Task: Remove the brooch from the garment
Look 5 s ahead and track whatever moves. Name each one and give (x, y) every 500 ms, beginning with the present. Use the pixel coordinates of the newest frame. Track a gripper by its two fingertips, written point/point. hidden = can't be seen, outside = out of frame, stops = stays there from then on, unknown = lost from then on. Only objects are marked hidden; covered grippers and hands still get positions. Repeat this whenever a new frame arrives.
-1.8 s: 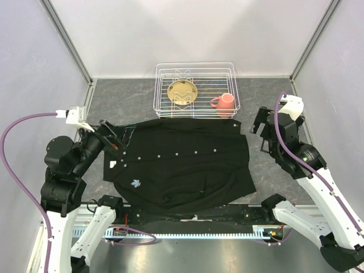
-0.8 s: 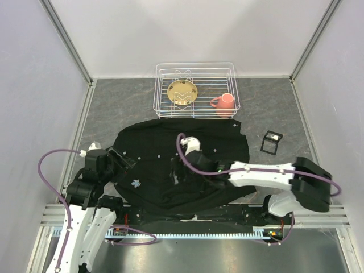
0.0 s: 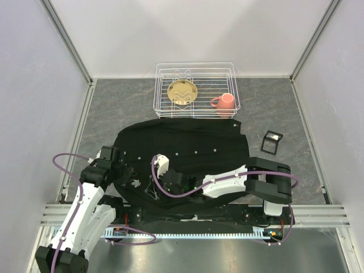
robot's left gripper: (133, 177)/(135, 173) (132, 178)/(135, 174) (121, 169)/(123, 165) (116, 169)/(119, 165) (116, 170)/(119, 165) (116, 170)/(119, 164) (114, 170)/(119, 162) (115, 169)/(119, 163) (123, 170)/(125, 167) (125, 174)/(127, 172) (126, 172)/(127, 172)
robot's right gripper: (146, 190)/(149, 187) (143, 197)/(148, 191) (138, 192)/(142, 183) (137, 190)/(141, 182) (136, 186)/(139, 177) (135, 186)/(139, 175) (132, 185)/(136, 174) (134, 181)/(137, 175) (137, 178)/(140, 174) (140, 178)/(143, 175) (139, 179)/(140, 179)

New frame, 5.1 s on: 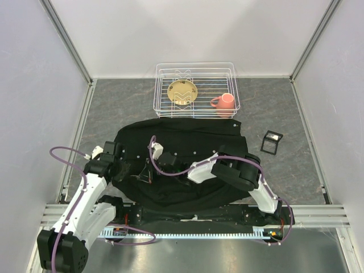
robot's left gripper: (127, 171)/(127, 171) (127, 171)/(127, 171) (130, 175)/(135, 168) (131, 177)/(135, 172) (125, 173)/(131, 163) (110, 168)/(115, 156) (110, 169)/(115, 160) (122, 171)/(125, 167) (128, 178)/(129, 177) (129, 178)/(129, 177) (133, 177)/(133, 177)
robot's right gripper: (138, 177)/(138, 177) (139, 178)/(139, 178) (141, 178)/(143, 178) (141, 178)/(143, 178) (139, 182)/(145, 177) (127, 178)/(135, 168) (132, 179)/(137, 173) (134, 177)/(139, 173) (137, 175)/(141, 172) (137, 175)/(141, 173) (139, 173)/(139, 173)

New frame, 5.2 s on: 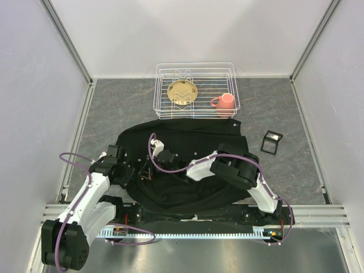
leaf-shaped brooch: (142, 178) (144, 179) (143, 178) (140, 174) (137, 171) (137, 170) (139, 172) (139, 176) stops
robot's left gripper: (133, 177)/(133, 177) (136, 179)/(136, 179) (136, 178)/(136, 177) (132, 168)/(132, 167) (133, 175)/(133, 175) (134, 176)/(134, 176) (133, 168)/(133, 168) (135, 176)/(135, 176) (127, 167)/(129, 165) (124, 165)/(125, 163) (124, 165)/(126, 163)
robot's right gripper: (140, 173)/(140, 173) (143, 174)/(143, 174) (142, 172)/(142, 172) (142, 170)/(142, 170) (139, 167)/(139, 167) (139, 166)/(139, 166) (139, 168)/(143, 166) (138, 173)/(144, 170) (135, 173)/(142, 171) (134, 177)/(141, 174) (138, 176)/(140, 175)

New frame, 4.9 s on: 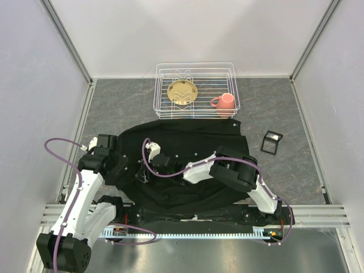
robot's left gripper: (124, 165)/(126, 163) (127, 168)/(129, 166) (130, 175)/(133, 169) (136, 173)/(137, 170) (138, 172)/(138, 172) (138, 173)/(138, 173) (138, 173)/(138, 173) (137, 174)/(139, 171) (137, 172)/(139, 166) (141, 173)/(143, 165) (142, 173)/(144, 168)
robot's right gripper: (137, 177)/(140, 175) (138, 174)/(138, 174) (141, 174)/(141, 174) (140, 173)/(140, 173) (137, 175)/(141, 172) (141, 175)/(145, 172) (143, 176)/(144, 176) (143, 176)/(143, 176) (143, 174)/(143, 174) stops

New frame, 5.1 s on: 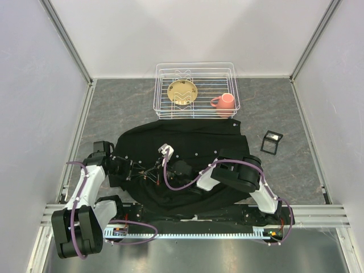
leaf-shaped brooch: (143, 175) (146, 178) (147, 180) (147, 179) (147, 179) (148, 179) (147, 176) (170, 169) (189, 163) (192, 164) (193, 165)
robot's left gripper: (142, 173)/(144, 168) (143, 174)/(144, 173) (144, 176)/(144, 176) (144, 175)/(144, 174) (143, 175)/(143, 174) (142, 176)/(142, 174) (132, 171)/(134, 164) (142, 154)/(146, 149) (180, 163)/(183, 163) (185, 166)/(186, 169) (189, 167)/(188, 169)
robot's right gripper: (144, 173)/(144, 173) (145, 176)/(145, 176) (147, 178)/(147, 178) (146, 176)/(146, 176) (146, 176)/(146, 176) (147, 176)/(147, 176) (146, 173)/(146, 173) (173, 165)/(173, 165) (198, 156)/(198, 156) (197, 160)/(197, 160) (196, 160)/(196, 160)

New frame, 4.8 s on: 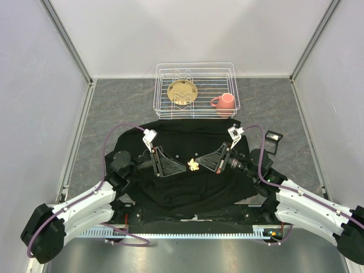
robot's right gripper: (196, 160)/(196, 160) (196, 160)/(196, 160) (196, 159)/(196, 159) (196, 160)/(196, 160) (195, 162)/(196, 161) (198, 165)/(202, 161) (192, 167)/(193, 163) (190, 165)/(191, 162) (188, 165)/(188, 164) (188, 164)/(188, 163) (190, 162)/(190, 162)

